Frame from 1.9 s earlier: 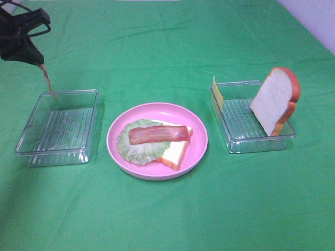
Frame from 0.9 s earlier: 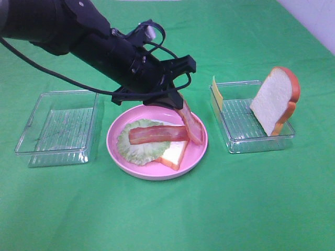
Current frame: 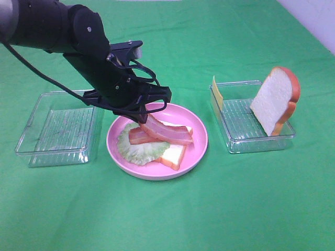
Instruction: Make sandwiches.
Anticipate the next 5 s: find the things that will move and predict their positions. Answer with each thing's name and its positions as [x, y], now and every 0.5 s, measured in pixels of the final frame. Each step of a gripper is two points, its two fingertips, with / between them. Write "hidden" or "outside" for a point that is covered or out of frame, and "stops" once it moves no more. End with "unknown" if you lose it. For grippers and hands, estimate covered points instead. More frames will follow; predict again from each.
left gripper: [142, 123]/[146, 122] [112, 113]/[154, 114] [37, 49]/[93, 58] outside outside outside outside outside outside outside outside
right gripper: outside outside outside outside outside outside outside [281, 74]/[320, 67] [238, 63]/[275, 56] [216, 77]/[247, 75] [201, 85]/[228, 85]

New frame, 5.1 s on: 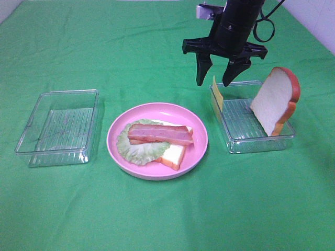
yellow cheese slice: [217, 96] [217, 96] [217, 96] [217, 95] [212, 82] [187, 67] [136, 104] [135, 126] [149, 127] [153, 134] [153, 134]
right gripper: [199, 86]/[226, 86] [201, 92]/[222, 92] [205, 98]/[221, 96] [214, 96]/[217, 95] [212, 80]/[215, 80] [188, 62]/[192, 62] [139, 99]/[143, 99] [142, 122]/[146, 122] [164, 123]/[168, 123] [160, 122]/[188, 121] [205, 73]/[239, 69]

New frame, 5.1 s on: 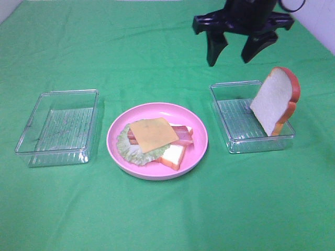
white bread slice: [275, 101] [275, 101] [275, 101] [276, 101] [269, 93] [244, 63] [197, 75] [155, 96] [143, 112] [146, 125] [150, 134]
right gripper: [211, 66]/[245, 62] [269, 62]/[307, 64] [279, 73]/[312, 73] [279, 85]/[304, 81] [274, 85]/[291, 79] [251, 53]/[267, 52] [206, 66]/[222, 67] [166, 89]/[180, 96] [154, 106]/[167, 115] [153, 117]/[171, 131] [152, 123]/[178, 145]

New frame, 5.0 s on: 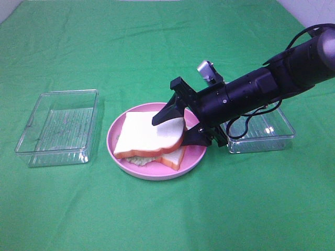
right gripper: [152, 123]/[178, 145] [193, 123]/[224, 134] [234, 122]/[270, 122] outside outside outside outside outside outside outside outside

